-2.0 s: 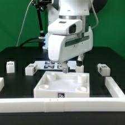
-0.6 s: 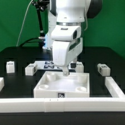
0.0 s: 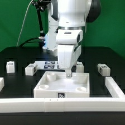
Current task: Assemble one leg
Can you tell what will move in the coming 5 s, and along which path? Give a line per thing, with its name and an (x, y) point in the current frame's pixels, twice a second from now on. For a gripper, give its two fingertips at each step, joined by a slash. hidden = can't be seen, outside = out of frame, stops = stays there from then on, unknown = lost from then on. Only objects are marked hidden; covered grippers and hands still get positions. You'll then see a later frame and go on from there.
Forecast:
white square tabletop: (63, 85) (63, 85) (60, 86) (62, 86) (65, 86) (68, 86) (77, 88) (80, 88) (85, 89) (86, 89) (87, 89)
gripper: (69, 78)/(73, 71) (69, 81)/(72, 75) (70, 78)/(71, 78) (70, 78)/(71, 78) (74, 78)/(74, 77) (74, 78)/(75, 77) (81, 79)/(81, 79) (82, 79)/(81, 79) (86, 80)/(86, 80) (86, 82)/(85, 79) (87, 84)/(84, 77)

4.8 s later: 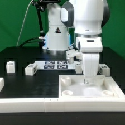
gripper: (87, 84)/(84, 77) (87, 84)/(84, 76) (91, 74)/(90, 68) (89, 74)/(92, 69) (93, 72)/(105, 68) (94, 71)/(110, 68) (101, 69)/(115, 66) (99, 67)/(113, 65) (97, 68)/(111, 66) (96, 71)/(110, 68) (100, 70)/(106, 69)

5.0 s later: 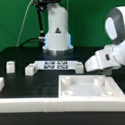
white table leg with tags: (105, 69) (105, 69) (106, 65) (107, 61) (103, 57) (104, 60) (106, 60) (108, 61) (113, 66) (114, 70) (113, 72)
gripper: (100, 70)/(106, 69) (100, 70)/(106, 69) (101, 60)/(107, 59) (103, 62)/(109, 61) (99, 60)/(105, 58) (99, 62)/(106, 61) (101, 62)/(109, 61) (101, 62)/(109, 61) (109, 70)/(118, 68) (110, 73)/(119, 71) (107, 74)/(116, 73)

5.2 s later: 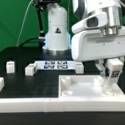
white table leg with tags: (113, 73) (111, 78) (109, 79) (108, 80) (106, 82) (106, 81) (106, 81) (106, 81) (106, 81) (106, 81) (107, 81)
gripper: (107, 76)/(116, 74) (105, 79)/(114, 78) (105, 82)/(114, 81) (104, 85)/(113, 83) (100, 85)/(117, 83) (97, 83)/(117, 80) (97, 75)/(117, 73) (97, 78)/(117, 74) (98, 79)/(117, 74) (103, 77)/(112, 75) (103, 77)/(113, 76)

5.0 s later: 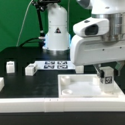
gripper: (103, 77)/(113, 76) (102, 76)/(113, 78) (101, 76)/(111, 79) (99, 76)/(123, 79) (101, 78)/(123, 76) (102, 80)/(119, 75) (106, 79)/(114, 76) (104, 78)/(114, 77) (102, 77)/(113, 79) (102, 77)/(112, 81) (98, 76)/(120, 81)

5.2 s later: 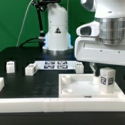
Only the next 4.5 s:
gripper: (99, 76)/(123, 80) (100, 78)/(123, 77) (102, 80)/(121, 76) (106, 79)/(115, 77) (104, 79)/(115, 78) (102, 78)/(113, 80) (102, 77)/(110, 81) (97, 76)/(117, 82) (97, 79)/(122, 80) (98, 81)/(120, 78)

